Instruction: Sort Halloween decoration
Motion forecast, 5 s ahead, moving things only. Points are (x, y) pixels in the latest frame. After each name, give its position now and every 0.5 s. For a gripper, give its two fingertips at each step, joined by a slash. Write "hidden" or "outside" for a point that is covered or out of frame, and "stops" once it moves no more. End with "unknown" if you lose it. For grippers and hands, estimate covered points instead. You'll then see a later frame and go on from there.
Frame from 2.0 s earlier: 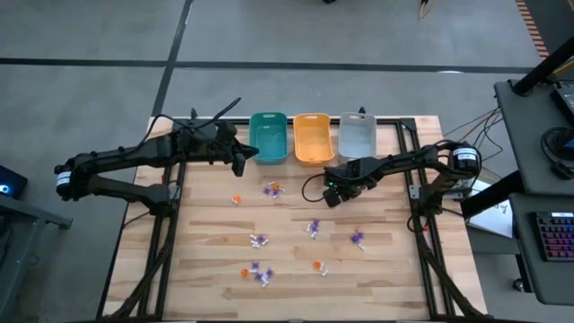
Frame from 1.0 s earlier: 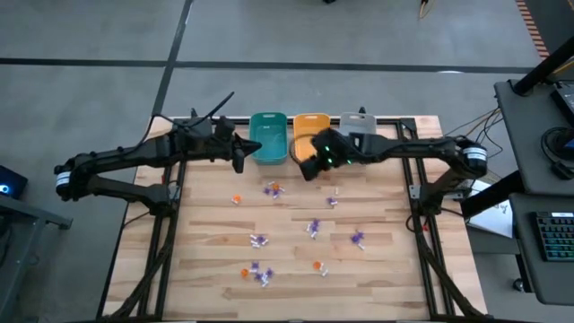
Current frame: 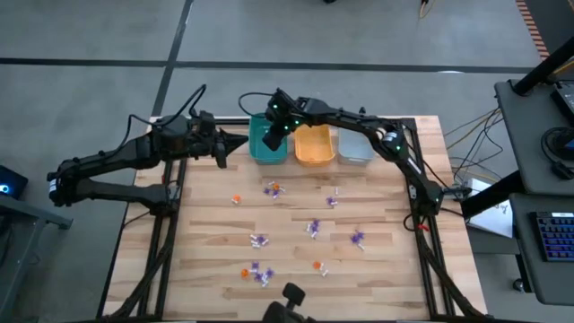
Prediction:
robot's left gripper: (248, 138)/(248, 138) (245, 143)/(245, 143) (243, 147)/(243, 147) (250, 153)/(250, 153) (259, 172)/(259, 172) (260, 182)/(260, 185) (261, 187)/(261, 194) (266, 186)/(266, 193) (266, 189)/(266, 195) (266, 189)/(266, 193) (268, 186)/(269, 191)
robot's right gripper: (270, 134)/(270, 134) (268, 134)/(269, 133) (276, 132)/(278, 130) (300, 147)/(301, 145) (312, 160)/(312, 158) (308, 167)/(309, 165) stops

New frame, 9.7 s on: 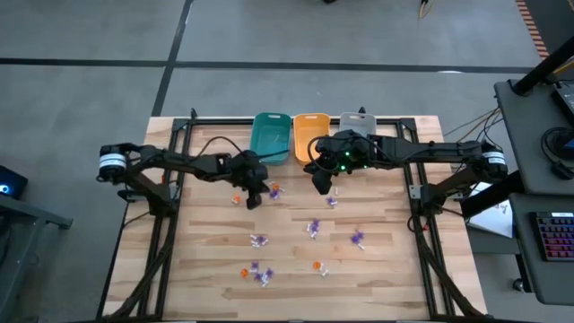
purple toy spider: hidden hidden hidden (269, 191) (273, 180) (276, 171) (276, 167) (277, 162) (278, 161) (278, 160) (288, 157)
robot's left gripper: (269, 191)/(269, 191) (270, 192)/(271, 195) (270, 191)/(271, 197) (270, 195)/(270, 195) (271, 188)/(271, 188) (274, 166)/(274, 166) (275, 163)/(275, 163) (275, 162)/(275, 162) (275, 162)/(275, 162) (275, 162)/(275, 162) (272, 162)/(275, 167)
robot's right gripper: (305, 170)/(305, 168) (305, 170)/(306, 168) (305, 170)/(306, 168) (305, 170)/(306, 168) (304, 171)/(305, 169) (286, 171)/(289, 166) (279, 168)/(283, 159) (276, 164)/(279, 158) (276, 163)/(276, 163) (277, 162)/(277, 162) (285, 157)/(285, 157)

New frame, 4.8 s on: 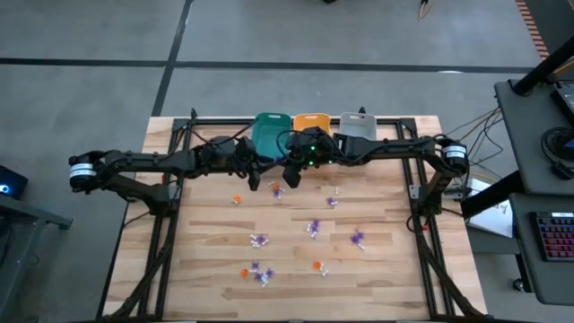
purple toy spider: (278, 160) (303, 152) (329, 145) (354, 137) (354, 137) (354, 137) (354, 137) (354, 137) hidden hidden hidden
robot's left gripper: (274, 161)/(275, 165) (270, 164)/(273, 170) (270, 164)/(273, 170) (266, 169)/(269, 175) (245, 184)/(249, 190) (234, 192)/(238, 198) (233, 197)/(235, 205) (248, 216)/(248, 224) (252, 226)/(252, 235) stops
robot's right gripper: (277, 161)/(277, 161) (338, 134)/(338, 134) (361, 134)/(361, 134) (352, 128)/(357, 127) (338, 127)/(342, 125) (335, 127)/(339, 124) (334, 126)/(338, 124) (333, 127)/(337, 125) (336, 149)/(339, 146) (336, 166)/(338, 163) (334, 164)/(337, 161)

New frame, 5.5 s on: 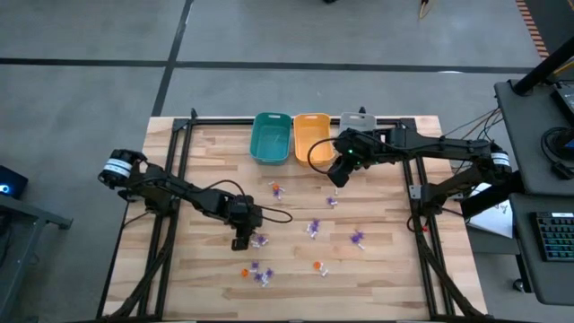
white toy bone: (253, 237) (253, 234) (254, 214) hidden hidden hidden hidden hidden hidden hidden hidden
robot's left gripper: (253, 230)/(253, 232) (253, 228)/(253, 228) (260, 200)/(260, 200) (264, 140)/(264, 140) (274, 134)/(274, 134) (270, 139)/(270, 139) (272, 142)/(272, 142) (271, 141)/(271, 141) (272, 137)/(273, 140) (276, 122)/(278, 128) (270, 122)/(271, 126)
robot's right gripper: (333, 164)/(337, 161) (332, 164)/(335, 160) (327, 161)/(330, 158) (324, 159)/(327, 156) (325, 153)/(329, 151) (327, 147)/(331, 146) (326, 117)/(329, 114) (335, 77)/(339, 74) (334, 70)/(338, 67) (325, 76)/(328, 74) (305, 119)/(307, 118)

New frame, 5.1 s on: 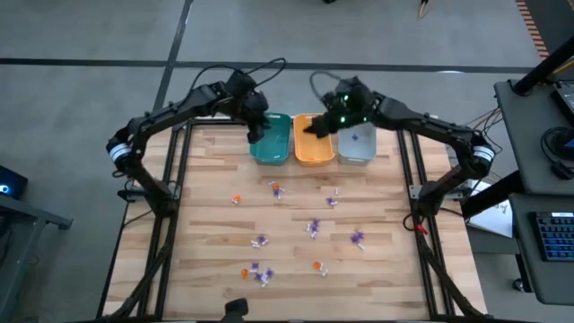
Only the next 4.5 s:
robot's left gripper: (268, 124)/(269, 128) (258, 131)/(260, 134) (254, 132)/(256, 135) (254, 132)/(256, 134) (255, 131)/(257, 134) (255, 131)/(257, 133) (256, 122)/(258, 124) (255, 118)/(258, 119) (243, 122)/(245, 123) (236, 128)/(238, 129)
robot's right gripper: (305, 132)/(307, 131) (335, 182)/(339, 181) (334, 191)/(338, 189) (336, 192)/(340, 190) (333, 193)/(335, 192) (334, 191)/(334, 191) (326, 179)/(326, 179) (294, 145)/(294, 145) (275, 127)/(275, 127) (268, 128)/(268, 128)

